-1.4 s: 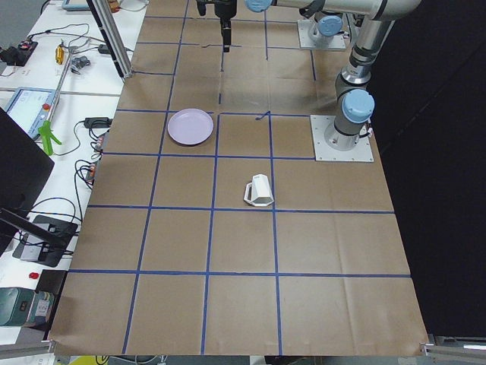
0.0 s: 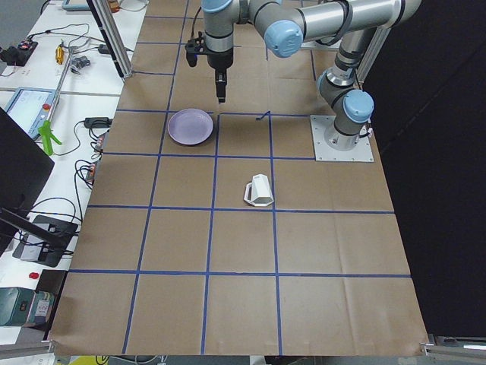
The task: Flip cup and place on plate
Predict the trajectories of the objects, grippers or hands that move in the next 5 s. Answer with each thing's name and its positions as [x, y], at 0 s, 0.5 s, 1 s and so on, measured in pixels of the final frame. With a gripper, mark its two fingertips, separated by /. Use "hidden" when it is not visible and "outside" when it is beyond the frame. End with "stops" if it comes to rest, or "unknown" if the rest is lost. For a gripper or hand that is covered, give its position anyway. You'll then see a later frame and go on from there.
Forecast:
white faceted cup: [259, 191] [259, 191] [259, 191] [259, 191] [259, 191] [259, 191] [258, 188] [257, 183] [248, 169] [228, 144] [209, 120]
robot gripper: [222, 103]/[222, 97] [240, 143]/[239, 136] [258, 183]/[256, 174] [272, 212]/[269, 202] [270, 203]/[268, 194] [269, 195]/[267, 186] [268, 188]/[265, 181] [266, 185]/[264, 179] [257, 172]/[255, 167] [236, 147]/[235, 143] [216, 120]/[215, 119]

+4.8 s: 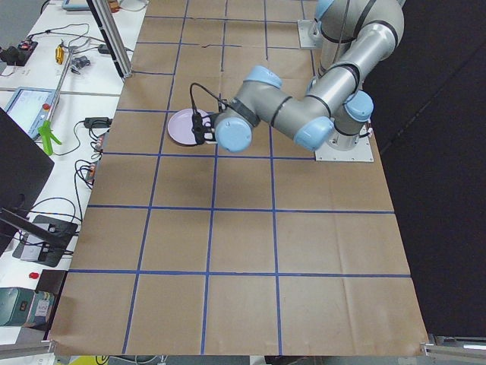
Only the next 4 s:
white faceted cup: [215, 127] [198, 107] [186, 95] [187, 107] [189, 118] [192, 122] stops
robot gripper: [223, 130]/[222, 127] [203, 102]/[202, 103] [189, 85]/[189, 88] [192, 97]/[192, 100] [194, 108]/[194, 111] [199, 109]/[199, 111] [210, 90]/[210, 90] [221, 72]/[221, 68] [227, 61]/[227, 56]

